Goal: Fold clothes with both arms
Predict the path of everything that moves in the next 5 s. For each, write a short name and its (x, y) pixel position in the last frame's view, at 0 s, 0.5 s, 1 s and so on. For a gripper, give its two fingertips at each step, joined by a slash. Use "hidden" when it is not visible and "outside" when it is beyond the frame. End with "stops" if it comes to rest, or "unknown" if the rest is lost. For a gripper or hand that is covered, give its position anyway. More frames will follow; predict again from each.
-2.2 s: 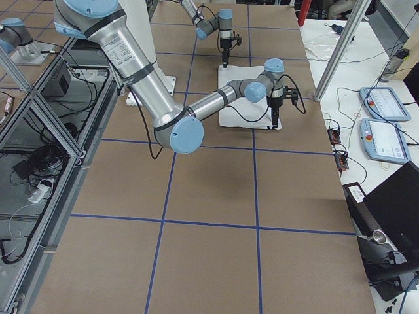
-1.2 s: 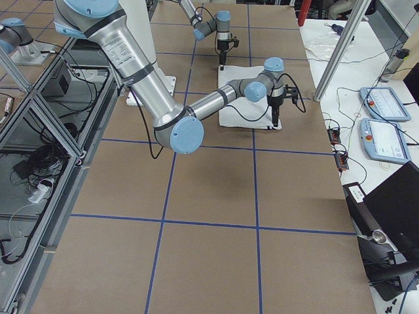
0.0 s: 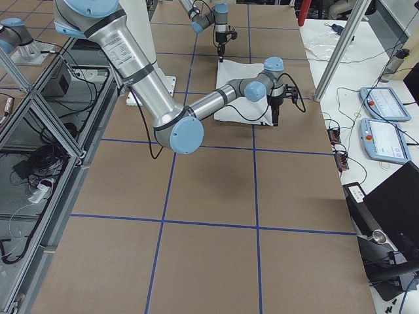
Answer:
light grey shirt with black stripes: (245, 93) (247, 81) (251, 77) (257, 76) (261, 75) (261, 75) (261, 75) (261, 75) (260, 76) (256, 81) (251, 86)
robot's left gripper: (222, 62)/(222, 62) (244, 47)/(244, 47) (271, 44)/(271, 44) (284, 47)/(284, 47) (285, 42)/(283, 47) (280, 39)/(277, 45) stops
robot's right gripper: (276, 114)/(276, 126) (276, 113)/(275, 125) (273, 107)/(271, 119) (272, 98)/(270, 110) (274, 86)/(271, 99) (271, 83)/(267, 94) (267, 87)/(265, 95) (265, 89)/(263, 96) (264, 93)/(264, 93) (260, 88)/(260, 89) (240, 97)/(240, 98)

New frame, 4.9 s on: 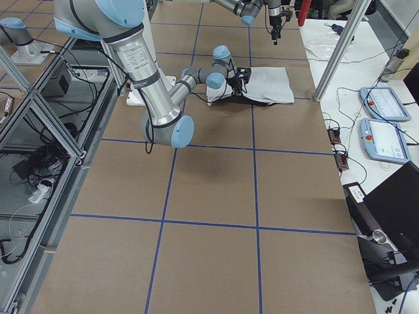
light grey shirt with black stripes: (251, 86) (248, 88) (244, 90) stops
robot's left gripper: (279, 39)/(276, 45) (279, 39)/(276, 45) (279, 39)/(275, 45) (272, 40)/(269, 44) (246, 43)/(244, 45) (222, 59)/(221, 61) (210, 68)/(209, 71) (206, 70)/(206, 73) (205, 72)/(205, 74) stops
robot's right gripper: (243, 96)/(243, 96) (232, 105)/(232, 106) (232, 95)/(229, 106) (225, 84)/(220, 97) (216, 80)/(210, 93) (215, 82)/(208, 95) stops

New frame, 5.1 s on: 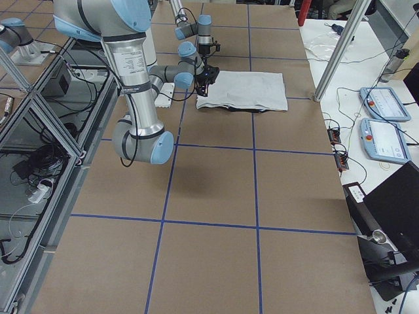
light grey shirt with black stripes: (243, 91) (243, 91) (242, 90) (242, 90) (242, 90) (242, 90) (240, 90) (238, 89) (231, 87) (223, 89) (219, 91)
robot's left gripper: (204, 75)/(204, 75) (204, 74)/(204, 75) (204, 74)/(204, 74) (203, 72)/(203, 73) (203, 72)/(203, 72) (203, 72)/(203, 72) (203, 72)/(203, 72) (203, 72)/(203, 72) (193, 58)/(193, 58) (185, 45)/(185, 45) (203, 60)/(203, 60)
robot's right gripper: (214, 83)/(207, 96) (210, 86)/(201, 98) (208, 93)/(197, 102) (208, 94)/(198, 103) (208, 95)/(197, 103) (207, 96)/(198, 103) (205, 97)/(201, 100) (204, 95)/(203, 96) (194, 79)/(193, 80) (185, 73)/(184, 74) (204, 81)/(203, 82)

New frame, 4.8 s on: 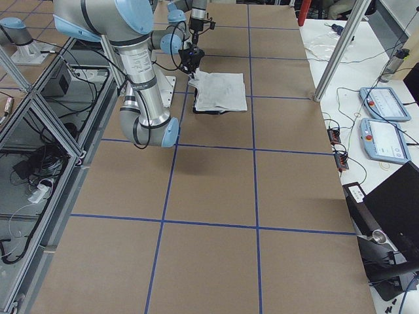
light grey shirt with black stripes: (219, 91) (220, 92) (222, 92) (224, 92) (225, 92) stops
robot's left gripper: (193, 54)/(193, 54) (215, 63)/(215, 63) (227, 63)/(227, 63) (233, 69)/(233, 69) (233, 71)/(233, 71) (238, 61)/(237, 65) (242, 53)/(240, 58) (242, 53)/(240, 58) (242, 53)/(240, 58) (235, 58)/(233, 63) (216, 71)/(214, 73)
robot's right gripper: (194, 77)/(193, 78) (215, 86)/(214, 87) (224, 87)/(223, 88) (232, 90)/(231, 91) (238, 95)/(236, 96) (242, 86)/(236, 93) (232, 82)/(225, 92) (239, 94)/(233, 102) (264, 105)/(260, 113) (277, 106)/(273, 115) (278, 106)/(274, 115)

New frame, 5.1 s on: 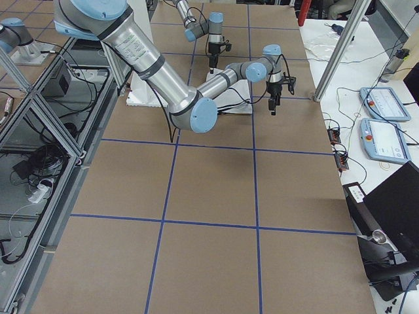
robot's left gripper: (215, 72)/(212, 74) (213, 74)/(210, 77) (213, 74)/(210, 77) (214, 75)/(212, 78) (215, 76)/(212, 78) (212, 77)/(211, 78) (209, 75)/(208, 76) (207, 74)/(207, 75) (207, 72)/(206, 72) (208, 63)/(207, 64) (213, 71)/(212, 72)

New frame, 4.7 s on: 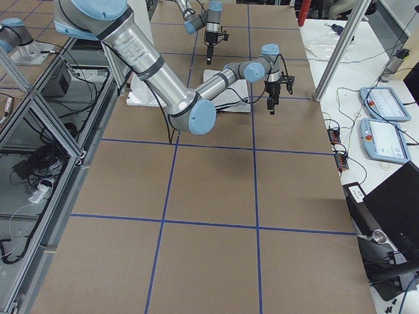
robot's left gripper: (210, 64)/(209, 65) (212, 72)/(212, 73) (209, 74)/(208, 76) (207, 74)/(206, 76) (212, 67)/(211, 70) (228, 44)/(224, 48) (243, 17)/(237, 24) outside/(236, 5) outside outside outside
robot's right gripper: (276, 105)/(273, 115) (276, 106)/(272, 116) (276, 107)/(272, 116) (276, 107)/(272, 117) (276, 106)/(273, 116) (281, 119)/(283, 132) (275, 164)/(283, 183) (245, 198)/(250, 221) (241, 194)/(243, 217) stops

